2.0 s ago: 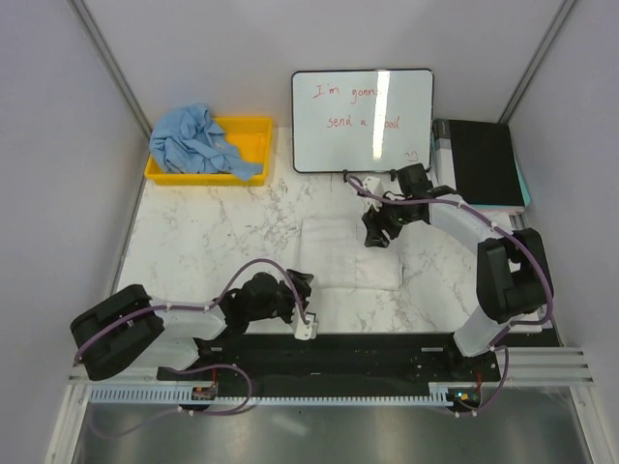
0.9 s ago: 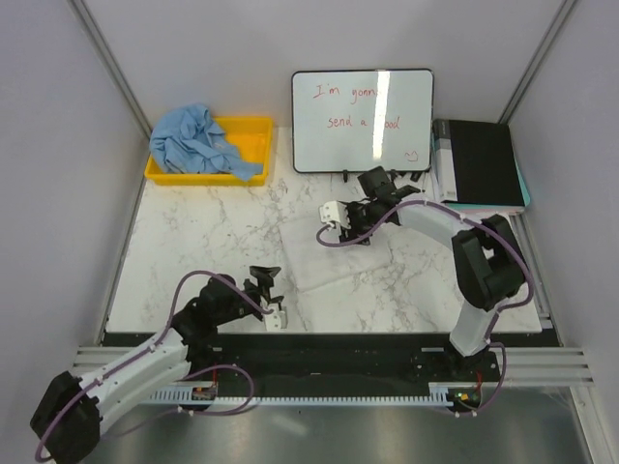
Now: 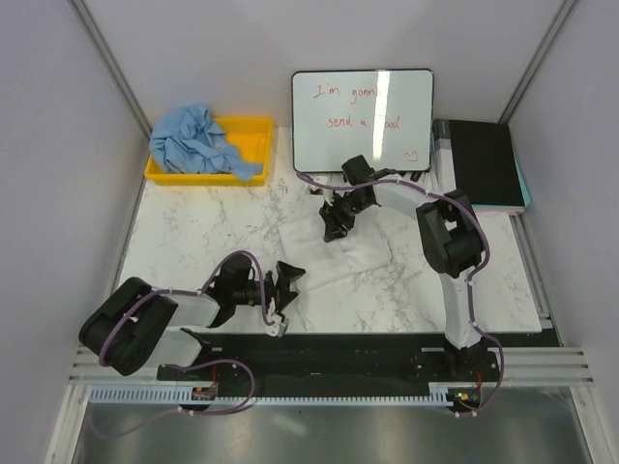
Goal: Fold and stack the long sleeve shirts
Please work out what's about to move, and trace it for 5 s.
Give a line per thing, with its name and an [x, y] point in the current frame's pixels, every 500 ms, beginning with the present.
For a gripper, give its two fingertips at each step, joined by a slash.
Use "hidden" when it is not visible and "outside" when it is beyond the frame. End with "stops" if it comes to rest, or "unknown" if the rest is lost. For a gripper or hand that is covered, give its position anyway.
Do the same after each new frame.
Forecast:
white long sleeve shirt: [335, 250] [335, 250] [335, 250] [335, 251] [337, 256] [342, 260] [331, 267] [314, 276] [320, 262] [324, 247] [317, 258]
robot's left gripper: [305, 273]/[298, 294] [313, 270]/[306, 288] [302, 267]/[296, 282] [311, 258]/[306, 272] [305, 276]/[305, 276] [312, 277]/[312, 277] [323, 244]/[323, 244] [308, 233]/[308, 233] [315, 212]/[318, 213] [276, 223]/[295, 222] [289, 258]/[302, 250]
robot's right gripper: [325, 241]/[328, 231] [325, 241]/[327, 232] [325, 242]/[327, 233] [323, 246]/[325, 237] [349, 224]/[356, 214] [347, 225]/[351, 219] [346, 266]/[346, 263] [339, 268]/[339, 267] [374, 237]/[380, 236] [370, 238]/[379, 235] [345, 286]/[353, 288]

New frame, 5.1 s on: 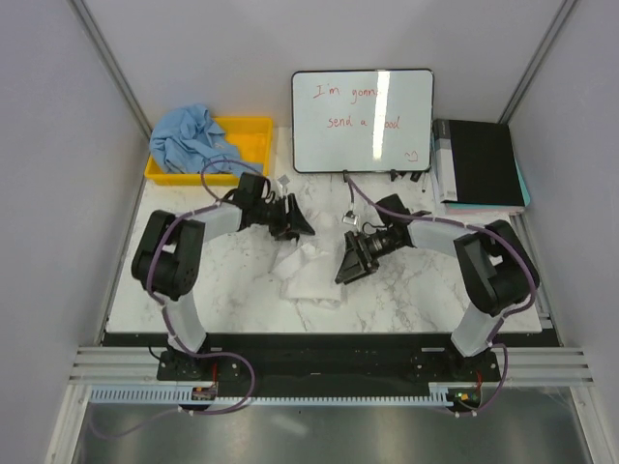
white long sleeve shirt: [314, 261] [328, 246] [327, 247] [329, 246] [331, 239] [331, 242] [331, 246] stops
robot's left gripper: [305, 238]/[314, 233] [292, 217]/[308, 212] [279, 270]/[293, 252] [290, 253]/[298, 236] [303, 217]/[303, 217] [265, 234]/[277, 226] [271, 264]/[276, 262] [294, 275]/[294, 275] [296, 269]/[297, 268] [266, 240]/[280, 238] [279, 234]/[288, 232]
robot's right gripper: [337, 280]/[344, 281] [361, 211]/[372, 204] [369, 241]/[379, 236] [375, 244]/[381, 241] [375, 245]/[381, 242] [371, 261]/[381, 257] [378, 262]/[386, 260] [374, 277]/[375, 277] [378, 279]/[378, 279] [389, 255]/[399, 251] [372, 239]/[379, 236]

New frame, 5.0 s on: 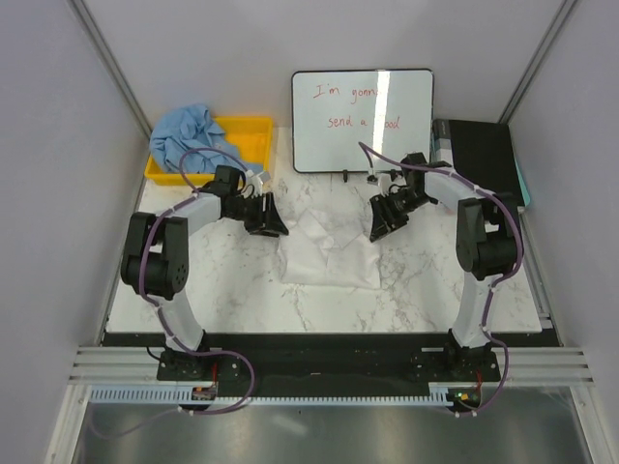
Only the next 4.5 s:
white long sleeve shirt: [330, 249] [330, 249] [330, 249] [330, 250] [328, 251] [325, 252] [258, 251] [201, 250] [191, 251] [190, 251]
robot's left gripper: [280, 235]/[288, 233] [286, 244]/[286, 244] [279, 226]/[287, 225] [294, 280]/[303, 273] [281, 226]/[304, 232] [311, 239]/[334, 256] [238, 241]/[258, 258] [170, 240]/[188, 260] [160, 163]/[187, 182] [222, 177]/[249, 185]
robot's right gripper: [371, 239]/[378, 236] [378, 240]/[378, 240] [372, 223]/[383, 216] [354, 276]/[364, 277] [368, 241]/[386, 234] [379, 231]/[401, 228] [382, 234]/[404, 230] [383, 237]/[405, 233] [390, 204]/[413, 198] [395, 208]/[421, 203]

